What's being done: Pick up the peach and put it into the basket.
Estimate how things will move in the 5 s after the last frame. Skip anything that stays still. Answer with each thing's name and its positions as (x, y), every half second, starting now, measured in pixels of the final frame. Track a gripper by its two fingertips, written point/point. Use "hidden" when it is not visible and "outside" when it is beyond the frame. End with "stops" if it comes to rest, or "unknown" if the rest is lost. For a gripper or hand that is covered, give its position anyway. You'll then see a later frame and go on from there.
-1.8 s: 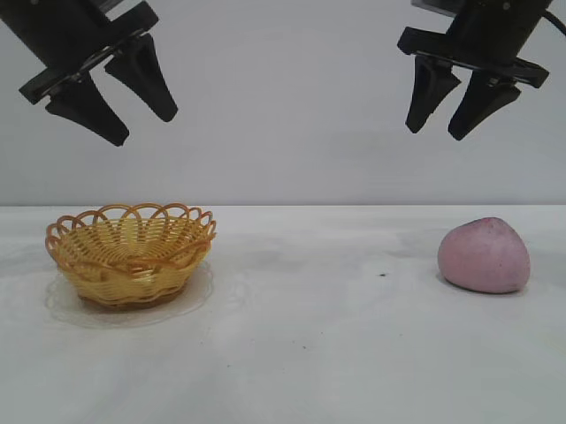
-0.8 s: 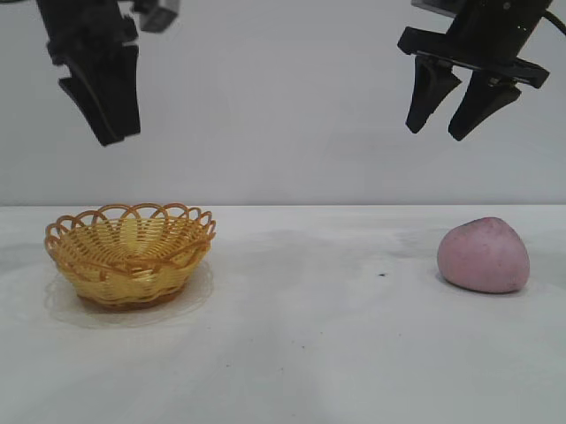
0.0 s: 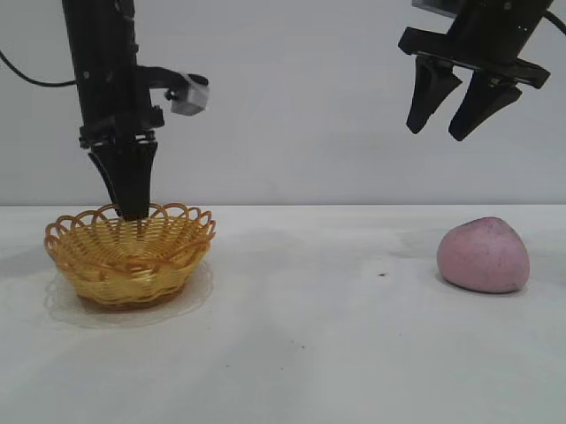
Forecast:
yellow wicker basket: (130, 255) (161, 237) (218, 183) (255, 166) (275, 201) (279, 241) (278, 250) stops
robot's left gripper: (139, 220)/(144, 223) (154, 235)/(155, 236) (181, 134)/(181, 134) (209, 170)/(209, 170) (204, 226)/(204, 226) (203, 253)/(212, 248) (169, 213)/(218, 194) (73, 141)/(109, 149) outside outside outside

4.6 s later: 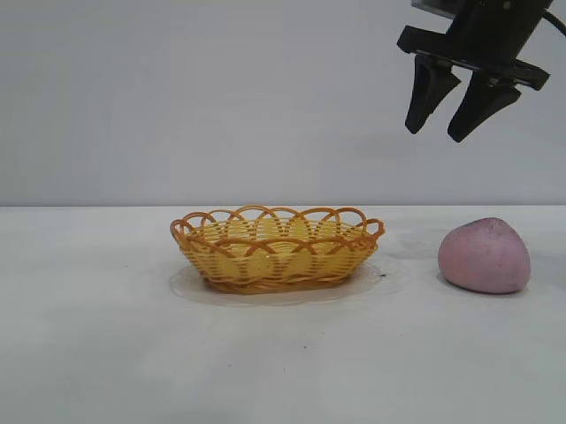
pink peach: (484, 256) (484, 256) (484, 256) (484, 256) (484, 256) (484, 256) (484, 256) (488, 260) (445, 170) (336, 150) (294, 214)
robot's right gripper: (412, 137)/(438, 143) (412, 137)/(438, 143) (412, 138)/(438, 144) (413, 125)/(439, 131) (452, 98)/(478, 106) (495, 136)/(526, 143) (464, 190)/(495, 193) (487, 259)/(510, 259) (452, 167)/(452, 167) (342, 128)/(342, 128) (286, 206)/(291, 206)

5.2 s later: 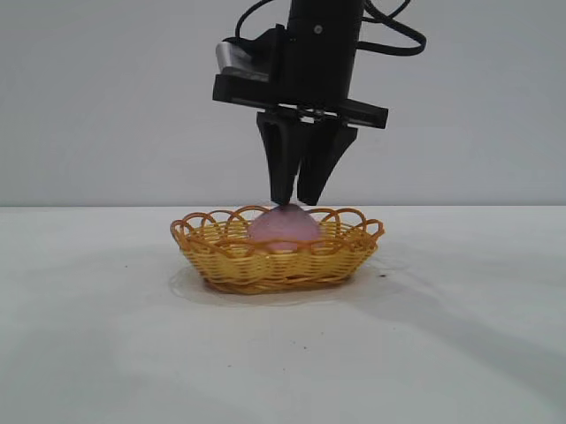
robot's right gripper: (279, 211)/(296, 212) (289, 191)/(327, 190) (424, 167)/(463, 166) (516, 165)/(559, 165) (554, 88)/outside outside outside stops

